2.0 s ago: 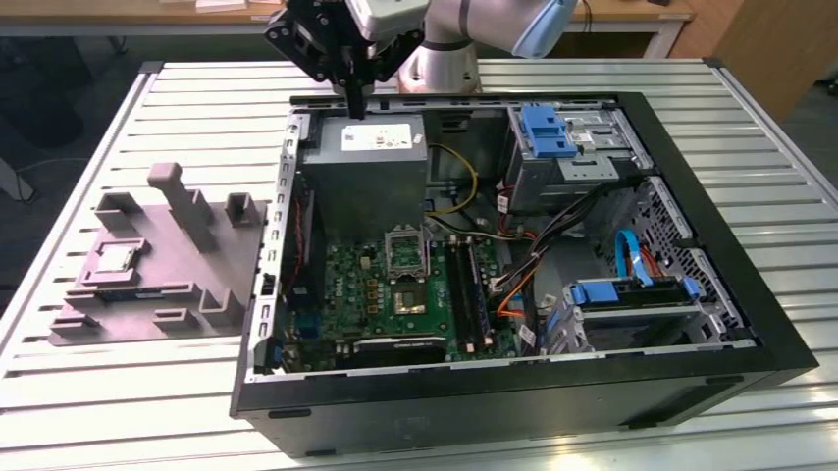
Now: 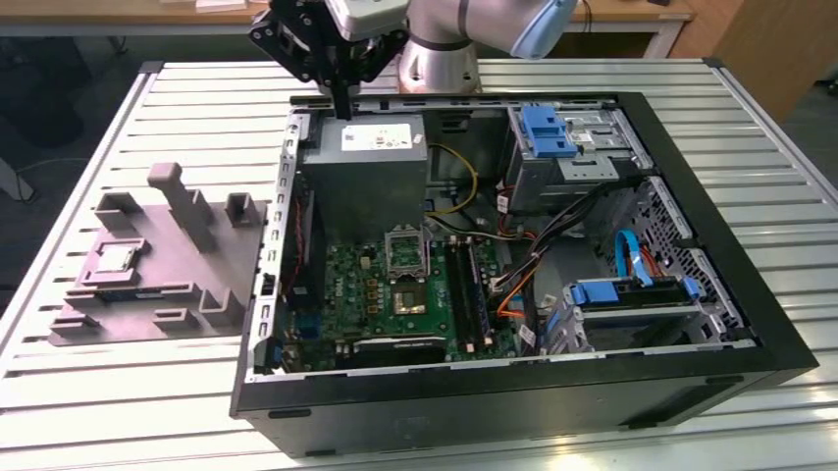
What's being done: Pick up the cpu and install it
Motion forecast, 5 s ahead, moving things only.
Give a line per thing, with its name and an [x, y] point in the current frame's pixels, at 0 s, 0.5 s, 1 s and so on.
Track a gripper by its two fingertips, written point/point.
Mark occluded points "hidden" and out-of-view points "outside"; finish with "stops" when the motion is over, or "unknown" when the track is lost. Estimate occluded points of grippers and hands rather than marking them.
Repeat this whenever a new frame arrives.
gripper: [346, 116]/[346, 116] [344, 117]/[344, 117] [342, 117]/[342, 117] [341, 117]/[341, 117] [341, 117]/[340, 117] [339, 117]/[339, 117] [335, 120]/[334, 120] [334, 121]/[333, 121] stops

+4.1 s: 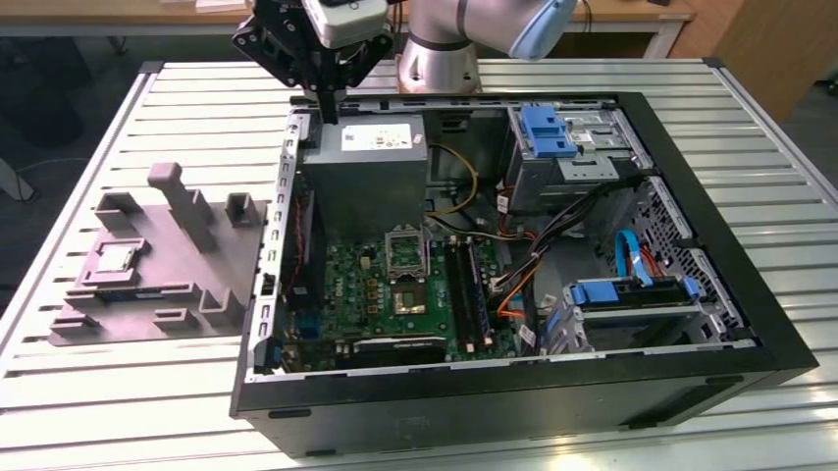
gripper: [333, 121]/[332, 121] [332, 121]/[331, 121] [327, 123]/[326, 123] [326, 123]/[326, 123] [324, 123]/[323, 123] [319, 124]/[319, 124] [315, 124]/[314, 124] [309, 124]/[309, 124] [305, 125]/[304, 125] [297, 124]/[296, 124] [292, 122]/[291, 122]

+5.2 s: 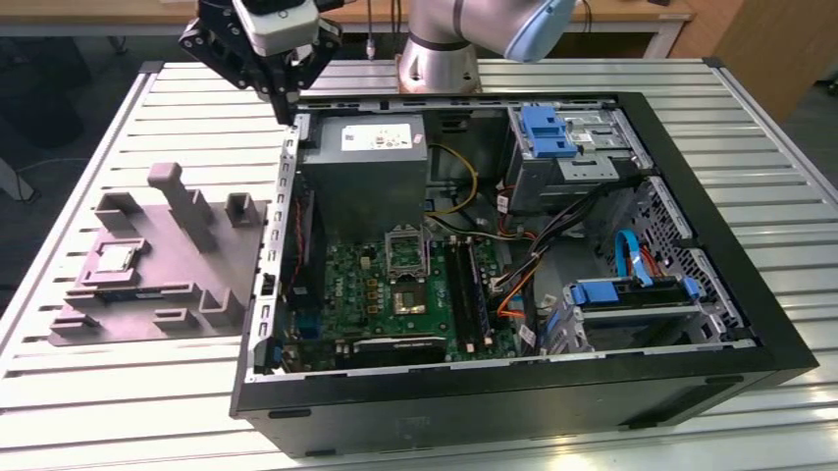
gripper: [289, 123]/[289, 123] [281, 123]/[280, 123] [273, 123]/[272, 123] [270, 124]/[269, 124] [271, 126]/[271, 126] [263, 126]/[262, 126] stops

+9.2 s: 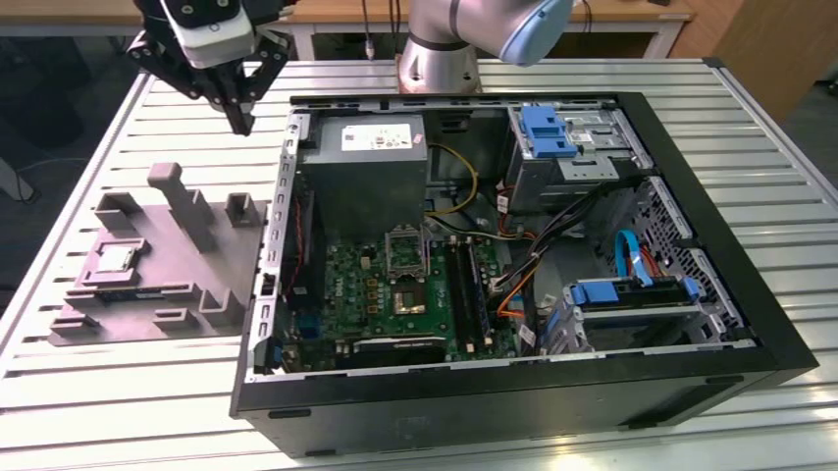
gripper: [246, 134]/[245, 134] [245, 134]/[244, 134] [243, 135]/[242, 135] [239, 136]/[238, 136] [236, 137]/[235, 137] [233, 138]/[232, 138] [230, 139]/[229, 139] [227, 141]/[226, 141] [224, 142]/[224, 142] stops

